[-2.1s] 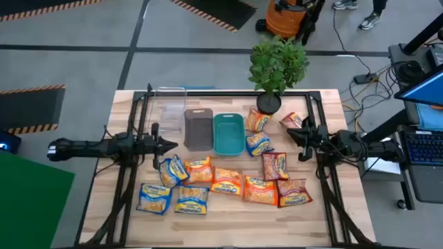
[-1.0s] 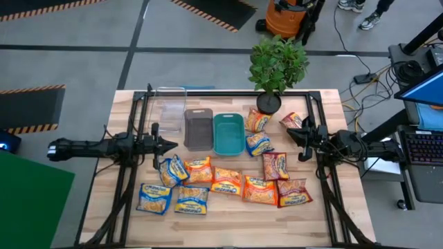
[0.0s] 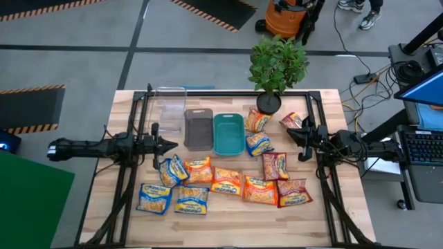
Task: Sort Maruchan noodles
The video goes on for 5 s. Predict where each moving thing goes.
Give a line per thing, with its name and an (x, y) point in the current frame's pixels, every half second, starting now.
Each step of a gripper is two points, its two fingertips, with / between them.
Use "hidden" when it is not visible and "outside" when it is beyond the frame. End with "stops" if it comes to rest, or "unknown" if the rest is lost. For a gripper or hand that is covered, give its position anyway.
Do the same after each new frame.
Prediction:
robot's left gripper: (178, 145)/(178, 145) (178, 145)/(178, 145) (160, 129)/(160, 129) (155, 126)/(155, 126) (168, 136)/(168, 136) (192, 146)/(192, 146) (201, 137)/(201, 137) (198, 128)/(198, 128) stops
robot's right gripper: (283, 133)/(283, 132) (283, 133)/(283, 132) (285, 130)/(285, 129) (282, 128)/(282, 127) (269, 136)/(269, 136) (277, 148)/(277, 148) (273, 145)/(275, 145) (261, 141)/(268, 139) (258, 140)/(265, 138) (260, 140)/(260, 140) (261, 132)/(261, 132)

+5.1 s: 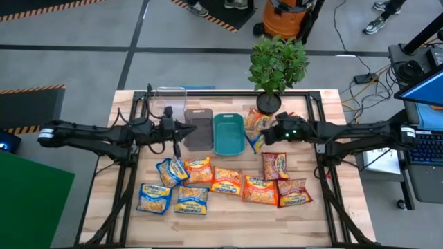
blue noodle packet: (257, 140) (242, 129) (215, 122) (205, 120) (219, 121) hidden hidden hidden (227, 129) stops
robot's left gripper: (196, 127)/(196, 127) (181, 119)/(181, 119) (175, 119)/(175, 119) (168, 119)/(168, 119) (168, 119)/(168, 119) (168, 119)/(168, 119) (169, 119)/(169, 119) (170, 119)/(170, 119) (175, 120)/(175, 120) (191, 125)/(191, 125) (209, 130)/(210, 133)
robot's right gripper: (260, 131)/(260, 131) (246, 121)/(246, 121) (217, 117)/(217, 117) (208, 115)/(208, 115) (224, 120)/(224, 120) (225, 118)/(225, 118) (227, 120)/(227, 119) (225, 121)/(225, 116) (233, 128)/(235, 122) (244, 146)/(246, 141) (253, 145)/(255, 141)

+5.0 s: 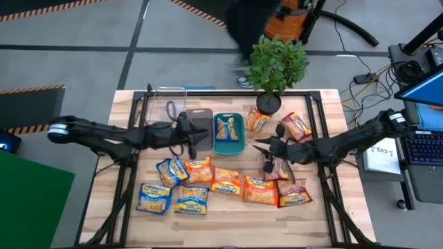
robot's left gripper: (209, 130)/(210, 133) (228, 128)/(229, 135) (230, 119)/(231, 126) (226, 122)/(227, 125) (228, 117)/(228, 117) (232, 115)/(232, 115) (234, 135)/(234, 136) (213, 170)/(213, 170) (210, 180)/(210, 180) (211, 191)/(211, 191) (213, 189)/(213, 189)
robot's right gripper: (253, 145)/(255, 141) (266, 141)/(267, 138) (273, 139)/(274, 136) (273, 140)/(273, 137) (273, 139)/(273, 137) (273, 139)/(273, 137) (273, 139)/(273, 137) (266, 152)/(266, 151) (250, 164)/(250, 163) (244, 174)/(245, 172) (242, 181)/(248, 175)

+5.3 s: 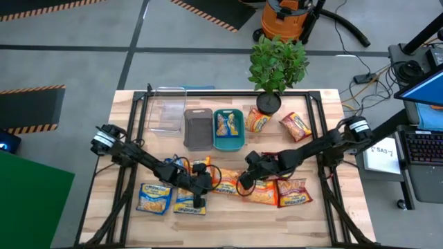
orange noodle packet: (226, 181) (226, 179) (224, 178) (223, 177) (221, 167) (221, 173) (221, 177) (222, 178) (224, 179) (225, 172) (223, 169)
robot's left gripper: (213, 189)/(213, 189) (215, 187)/(215, 187) (216, 184)/(216, 184) (216, 184)/(216, 184) (215, 178)/(215, 178) (213, 168)/(214, 176) (223, 172)/(224, 184) (225, 178)/(225, 181) (222, 176)/(222, 176) (213, 171)/(213, 171) (219, 180)/(219, 180)
robot's right gripper: (239, 178)/(246, 171) (231, 177)/(238, 170) (224, 178)/(228, 172) (225, 174)/(225, 174) (226, 170)/(226, 170) (226, 173)/(226, 173) (226, 173)/(226, 173) (226, 173)/(226, 173) (227, 173)/(228, 168) (237, 165)/(239, 157) (237, 170)/(241, 165)

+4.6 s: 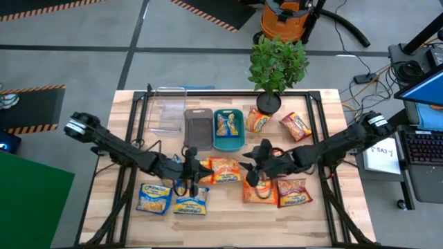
orange noodle packet: (225, 170) (223, 169) (221, 168) (220, 167) (219, 167) (219, 167) (218, 167) (218, 167) (217, 169) (216, 175) (215, 178)
robot's left gripper: (214, 173)/(214, 173) (219, 180)/(219, 180) (216, 177)/(216, 177) (216, 177)/(216, 177) (217, 177)/(217, 177) (217, 176)/(217, 176) (217, 176)/(217, 176) (217, 176)/(217, 176) (216, 176)/(216, 176) (217, 163)/(218, 170) (219, 166)/(220, 178)
robot's right gripper: (239, 164)/(243, 157) (236, 170)/(241, 166) (234, 167)/(238, 162) (232, 161)/(235, 158) (231, 164)/(235, 160) (225, 165)/(233, 159) (219, 169)/(224, 164) (220, 168)/(222, 166) (220, 171)/(221, 171) (220, 174)/(220, 174) (220, 175)/(220, 175)

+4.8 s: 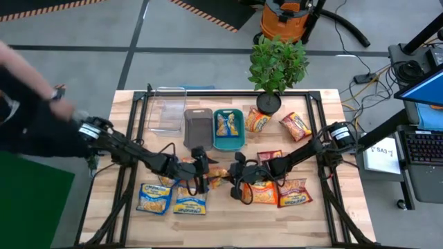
orange noodle packet: (215, 177) (216, 179) (217, 178) (221, 173) (213, 159) (209, 153) stops
robot's left gripper: (218, 164)/(220, 176) (218, 173)/(218, 183) (218, 175)/(218, 178) (217, 174)/(217, 174) (194, 127)/(194, 127) (202, 143)/(202, 143) (206, 145)/(207, 154) (206, 149)/(207, 155) (207, 152)/(207, 152) (204, 144)/(204, 144) (204, 146)/(205, 155)
robot's right gripper: (220, 175)/(220, 175) (220, 176)/(220, 176) (220, 176)/(221, 175) (223, 175)/(224, 166) (234, 158)/(236, 148) (234, 166)/(236, 157) (232, 170)/(235, 161) (232, 170)/(235, 161) (234, 170)/(236, 161) (234, 170)/(236, 161) (238, 182)/(239, 173)

